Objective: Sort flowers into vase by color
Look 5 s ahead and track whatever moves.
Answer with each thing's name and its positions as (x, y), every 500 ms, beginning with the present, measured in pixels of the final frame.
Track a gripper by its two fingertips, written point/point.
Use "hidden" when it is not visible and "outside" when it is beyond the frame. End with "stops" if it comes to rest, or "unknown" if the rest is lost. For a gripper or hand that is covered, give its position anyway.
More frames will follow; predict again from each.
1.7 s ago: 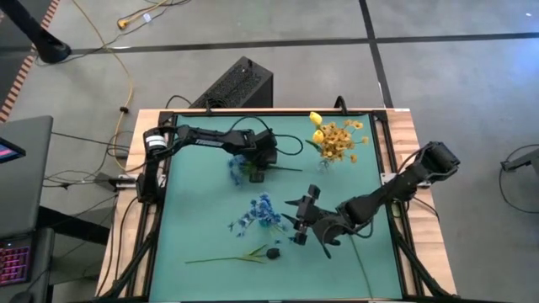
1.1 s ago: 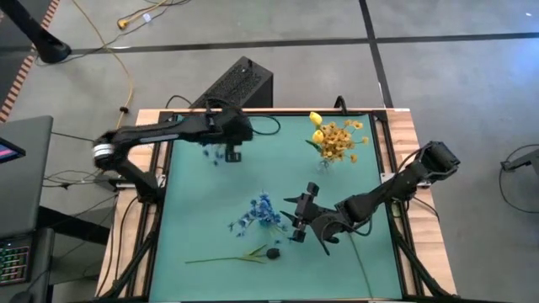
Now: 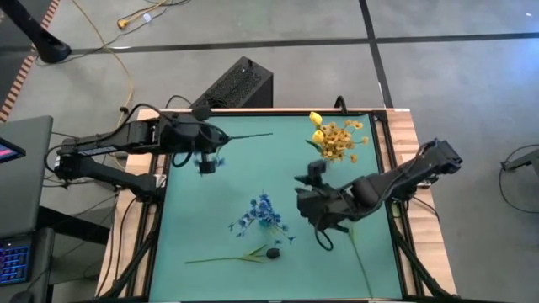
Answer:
blue flower bunch with green leaves: (218, 151) (214, 155) (210, 159) (208, 161) (208, 163) (210, 167) (213, 151) (216, 107) (215, 99) (212, 102) (210, 104)
robot's left gripper: (228, 138)/(228, 138) (227, 138)/(228, 138) (227, 142)/(227, 143) (225, 145)/(226, 145) (225, 147)/(225, 147) (223, 128)/(226, 139) (222, 112)/(225, 125) (238, 114)/(240, 128) (239, 116)/(240, 130) (235, 117)/(236, 128) (236, 122)/(236, 122)
robot's right gripper: (295, 187)/(295, 177) (262, 147)/(259, 141) (254, 125)/(249, 122) (254, 122)/(250, 118) (253, 124)/(252, 124) (253, 125)/(252, 125) (259, 130)/(259, 129) (250, 131)/(250, 130) (242, 138)/(242, 137) stops

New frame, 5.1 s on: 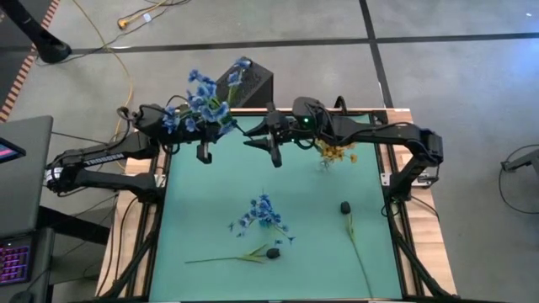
blue flower bunch with green leaves: (210, 104) (210, 133) (210, 162) (215, 167) (222, 170) (228, 174) (233, 176) (237, 179) (244, 183) (249, 192) (251, 196)
robot's left gripper: (236, 122)/(236, 122) (221, 124)/(221, 124) (230, 174)/(230, 174) (237, 177)/(237, 177) (243, 189)/(243, 189) (249, 192)/(249, 192) (253, 193)/(253, 193) (254, 195)/(254, 195) (260, 199)/(260, 199) (260, 202)/(260, 202) (259, 206)/(259, 206)
robot's right gripper: (244, 143)/(244, 135) (269, 151)/(268, 133) (289, 203)/(288, 181) (291, 242)/(295, 221) (290, 250)/(296, 231) stops

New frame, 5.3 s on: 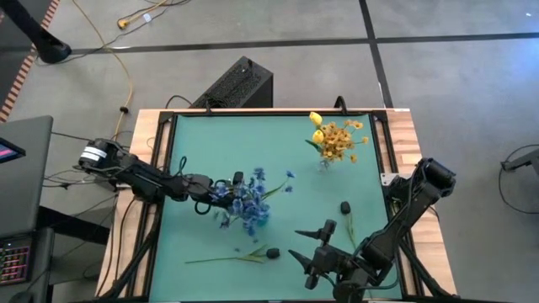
black tulip: (355, 244) (355, 244) (355, 244) (355, 244) (355, 244) (355, 244) (355, 244) (355, 244) (353, 245) (351, 247) (328, 224)
robot's left gripper: (259, 208)/(259, 208) (261, 208)/(261, 208) (263, 206)/(261, 211) (259, 196)/(256, 206) (256, 191)/(254, 200) (229, 170)/(227, 180) (208, 150)/(207, 161) (221, 173)/(220, 183) (233, 191)/(231, 202) stops
robot's right gripper: (289, 249)/(295, 230) (288, 248)/(295, 229) (288, 248)/(295, 229) (288, 249)/(294, 230) (288, 249)/(294, 230) (288, 250)/(294, 232) (320, 254)/(330, 240) (350, 252)/(362, 241) (346, 244)/(359, 236) (349, 243)/(350, 243) (323, 225)/(323, 225)

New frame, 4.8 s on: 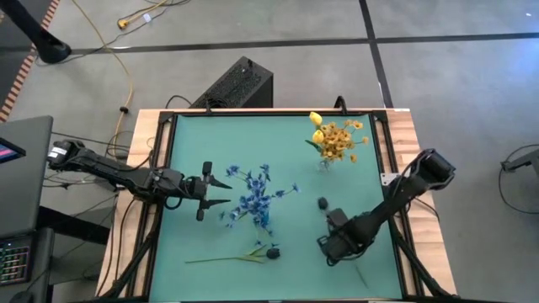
black tulip: (340, 238) (309, 203) (300, 208) (305, 229) (293, 245) (304, 215) (287, 189) (284, 203) (283, 208) (283, 208) (282, 203)
robot's left gripper: (232, 189)/(231, 200) (232, 189)/(231, 200) (232, 189)/(231, 200) (232, 189)/(231, 200) (233, 190)/(232, 201) (233, 191)/(232, 201) (233, 190)/(232, 201) (241, 196)/(239, 207) (248, 197)/(247, 208) (253, 198)/(251, 209) (253, 198)/(252, 209)
robot's right gripper: (338, 236)/(339, 236) (308, 208)/(308, 208) (297, 216)/(298, 216) (301, 236)/(301, 236) (286, 246)/(286, 246) (299, 217)/(299, 217) (282, 199)/(282, 199) (275, 213)/(275, 213) (273, 211)/(273, 211) (273, 209)/(274, 209) (275, 203)/(275, 202)

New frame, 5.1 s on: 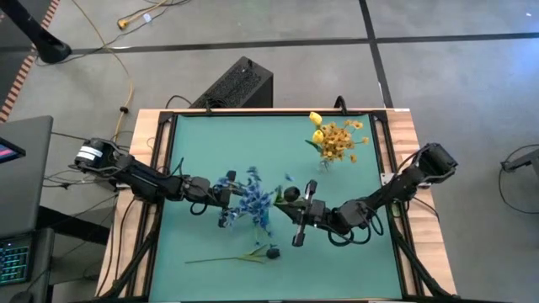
black tulip: (282, 201) (275, 187) (272, 192) stops
black tulip: (239, 257) (239, 257) (239, 257) (239, 257) (239, 257) (239, 257) (239, 257) (239, 257) (240, 259) (244, 264) (247, 269)
robot's left gripper: (253, 198)/(252, 209) (254, 201)/(252, 211) (254, 200)/(252, 211) (254, 200)/(252, 211) (254, 200)/(252, 211) (245, 197)/(243, 208) (224, 228)/(220, 238) (230, 250)/(227, 260) (239, 253)/(238, 263) (238, 258)/(238, 259) (244, 269)/(244, 269)
robot's right gripper: (275, 202)/(275, 202) (271, 192)/(271, 192) (268, 197)/(268, 197) (269, 202)/(270, 199) (270, 212)/(274, 198) (285, 236)/(286, 219) (293, 252)/(292, 233) (289, 241)/(289, 223) (290, 243)/(290, 225) (298, 258)/(296, 239) (305, 268)/(301, 247)

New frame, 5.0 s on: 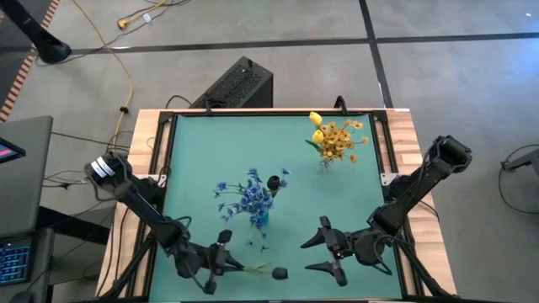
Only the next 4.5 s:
black tulip: (247, 269) (248, 273) (262, 281) (269, 282) (275, 272) (276, 268) (276, 266) (273, 265) (282, 268) (307, 273)
robot's left gripper: (244, 269)/(244, 269) (245, 275)/(245, 275) (257, 281)/(257, 281) (265, 284)/(265, 284) (270, 272)/(270, 272) (271, 269)/(271, 269) (271, 264)/(271, 264) (270, 266)/(270, 266) (265, 261)/(263, 271) (238, 258)/(235, 275)
robot's right gripper: (305, 268)/(301, 247) (293, 270)/(290, 250) (276, 294)/(269, 271) (268, 298)/(261, 275) (262, 285)/(257, 262) (260, 277)/(257, 259) (258, 266)/(258, 260) (259, 266)/(259, 265) (262, 265)/(262, 264) (290, 279)/(290, 278)

